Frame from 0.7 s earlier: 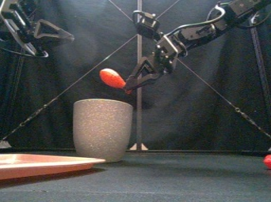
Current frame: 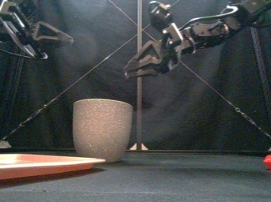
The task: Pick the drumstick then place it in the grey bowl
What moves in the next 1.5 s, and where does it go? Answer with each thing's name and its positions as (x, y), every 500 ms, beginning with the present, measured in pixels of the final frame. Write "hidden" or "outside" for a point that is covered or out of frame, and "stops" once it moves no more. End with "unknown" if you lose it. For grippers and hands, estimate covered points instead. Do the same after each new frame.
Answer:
robot's right gripper: (138, 63) (181, 40) (187, 39) (187, 39)

